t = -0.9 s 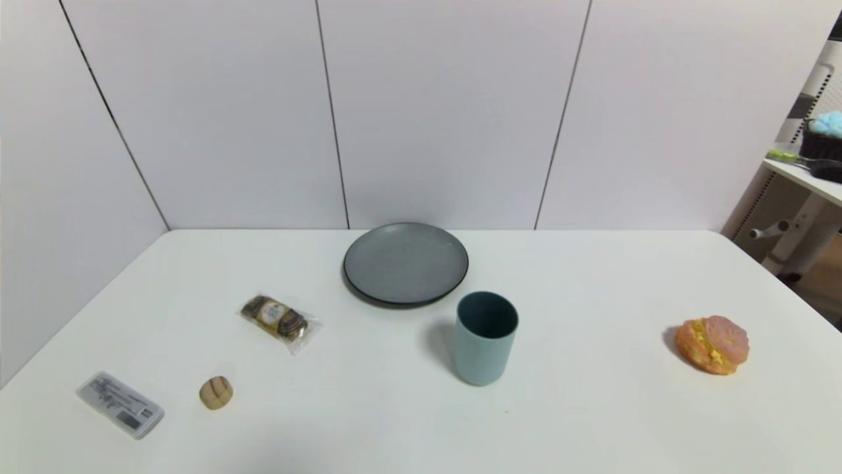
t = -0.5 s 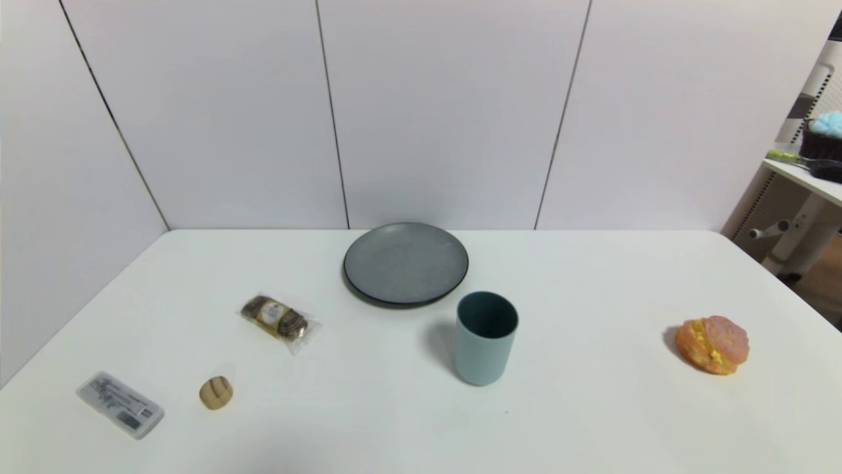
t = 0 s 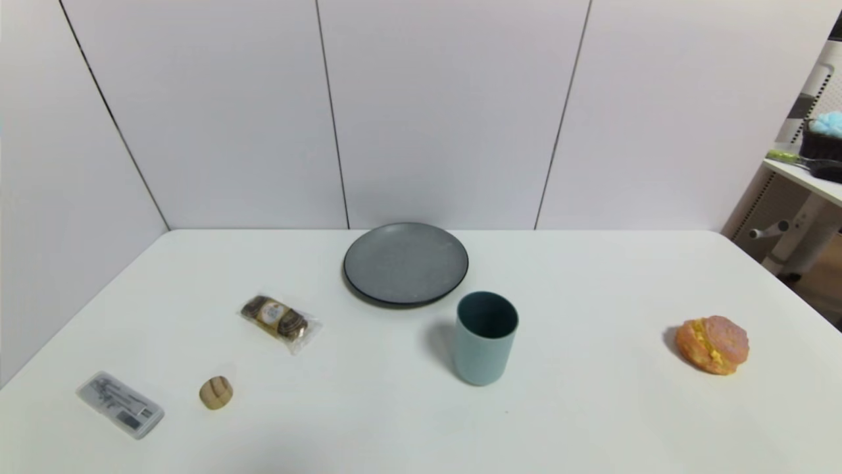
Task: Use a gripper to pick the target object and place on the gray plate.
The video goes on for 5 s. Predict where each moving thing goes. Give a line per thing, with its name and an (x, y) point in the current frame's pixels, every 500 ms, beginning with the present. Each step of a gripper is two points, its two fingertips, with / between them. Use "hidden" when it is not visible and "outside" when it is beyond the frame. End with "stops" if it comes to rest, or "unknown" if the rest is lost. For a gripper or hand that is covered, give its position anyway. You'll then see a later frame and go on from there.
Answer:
small round striped tan cookie: (216, 392) (216, 392) (216, 392) (216, 392) (216, 392) (216, 392) (216, 392) (216, 392) hidden (220, 394) (244, 346)
robot's left gripper: outside outside outside/(56, 318) (75, 188)/(159, 211) (142, 308)/(205, 335) (170, 350)/(226, 379) (177, 378)/(231, 409) (189, 374)/(241, 404) (196, 376)/(245, 405) (213, 387)/(228, 396) (228, 359)/(242, 367)

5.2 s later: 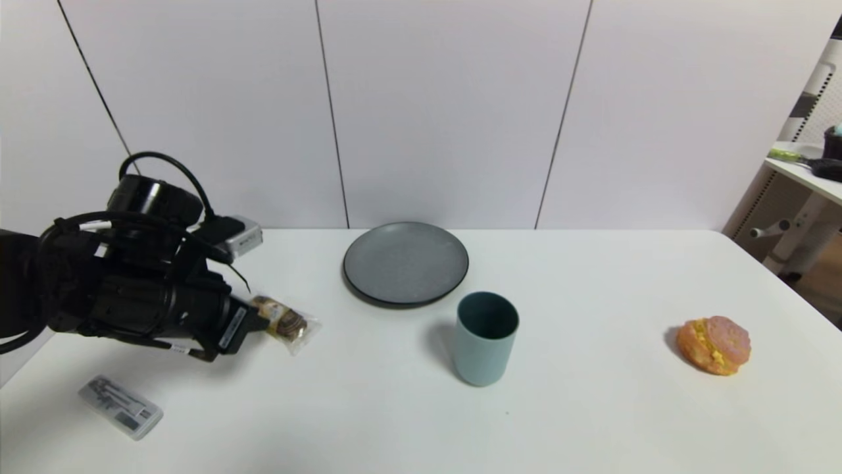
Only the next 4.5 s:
small round striped tan cookie: (258, 317) (327, 235) (405, 230) (414, 257) stops
robot's left gripper: (251, 311)/(265, 318) (328, 219)/(342, 226) (402, 227)/(413, 233) (399, 227)/(425, 241) (348, 161)/(389, 179) (133, 130)/(207, 150) outside/(64, 369) outside outside outside

